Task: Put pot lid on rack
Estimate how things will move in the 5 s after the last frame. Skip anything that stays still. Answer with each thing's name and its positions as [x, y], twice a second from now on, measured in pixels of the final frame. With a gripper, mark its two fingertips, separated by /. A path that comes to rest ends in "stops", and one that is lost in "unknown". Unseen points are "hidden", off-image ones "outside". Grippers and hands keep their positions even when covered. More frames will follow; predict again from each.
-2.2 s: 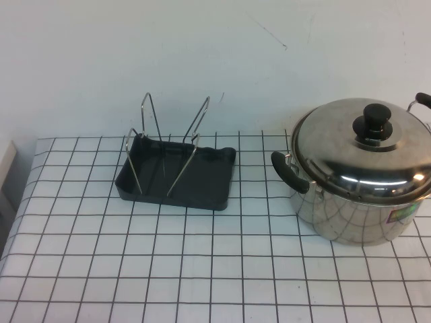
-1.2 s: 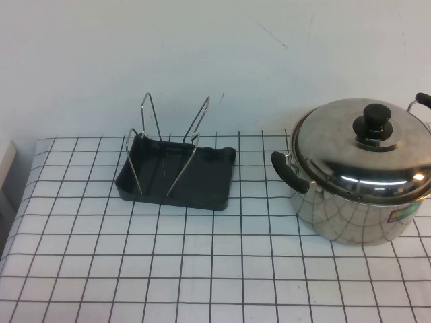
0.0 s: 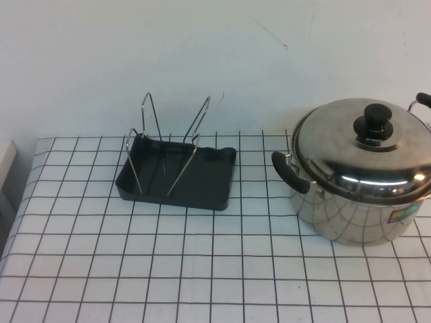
steel pot lid with black knob: [367, 149] [367, 149] [367, 149] [367, 149] [367, 149] [362, 125] [320, 107] [235, 172] [152, 191] [124, 138] [133, 64]
robot's left gripper: outside outside outside outside outside outside [97, 174]/[99, 171] [113, 182]/[116, 172] [114, 176]/[114, 176] [121, 179]/[122, 180] [146, 43]/[149, 42]
robot's right gripper: outside outside outside [344, 107]/[380, 89] [340, 106]/[359, 97] [353, 74]/[373, 65] [321, 29]/[339, 1] [243, 102]/[252, 58] [186, 137]/[196, 99] [214, 93]/[232, 33] [367, 58]/[369, 52]

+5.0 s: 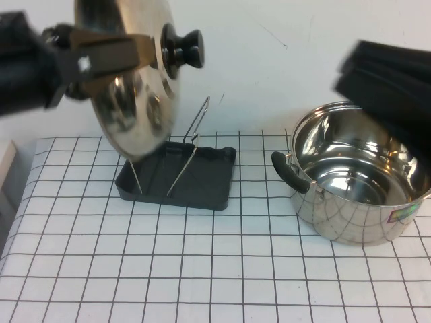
steel pot lid with black knob: [133, 64] [147, 82] [162, 100] [167, 111] [167, 118] [166, 124] stops
robot's left gripper: [146, 43]/[149, 42] [176, 79]/[179, 79] [179, 106]/[181, 106] [184, 114]/[186, 114] [175, 116]/[193, 120] [142, 53]/[163, 70] [11, 29]/[11, 29] [57, 205]/[57, 205] [79, 248]/[79, 248] [66, 264]/[67, 265] outside
robot's right gripper: [367, 58]/[369, 52] outside outside outside outside outside outside outside outside stops

